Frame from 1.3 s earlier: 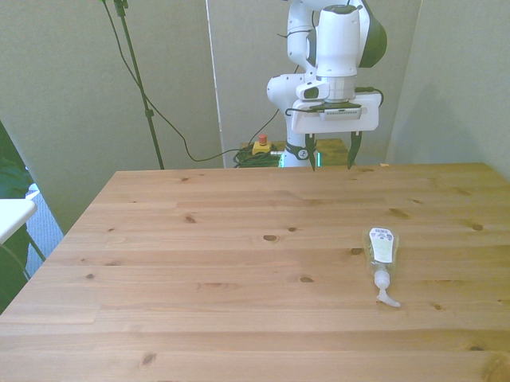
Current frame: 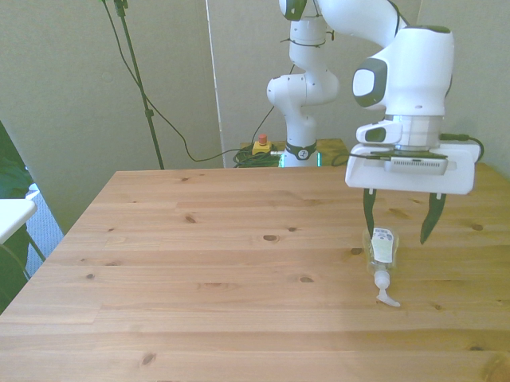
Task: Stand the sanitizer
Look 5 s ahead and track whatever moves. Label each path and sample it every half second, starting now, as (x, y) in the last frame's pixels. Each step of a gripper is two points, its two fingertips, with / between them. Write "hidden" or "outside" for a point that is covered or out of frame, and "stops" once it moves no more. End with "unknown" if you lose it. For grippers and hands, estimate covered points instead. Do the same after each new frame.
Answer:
clear sanitizer pump bottle: (382, 260) (382, 260) (382, 260) (382, 260) (382, 260) (379, 260) (382, 258) (374, 258) (349, 254) (334, 254) (332, 254)
robot gripper with dark fingers: (372, 240)/(422, 244) (373, 279)/(425, 288) (361, 288)/(412, 298) (355, 290)/(403, 301) (359, 293)/(389, 298) (365, 294)/(378, 296) (370, 282)/(381, 284) (363, 249)/(373, 250) (338, 223)/(348, 226) (328, 219)/(336, 222) (322, 217)/(338, 223)

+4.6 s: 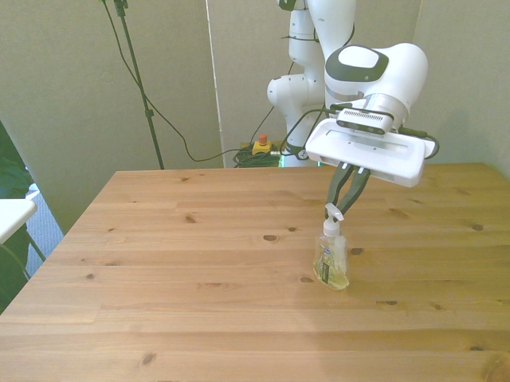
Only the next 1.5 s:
robot gripper with dark fingers: (327, 219)/(335, 222) (320, 216)/(339, 223) (320, 216)/(355, 229) (335, 225)/(382, 239)

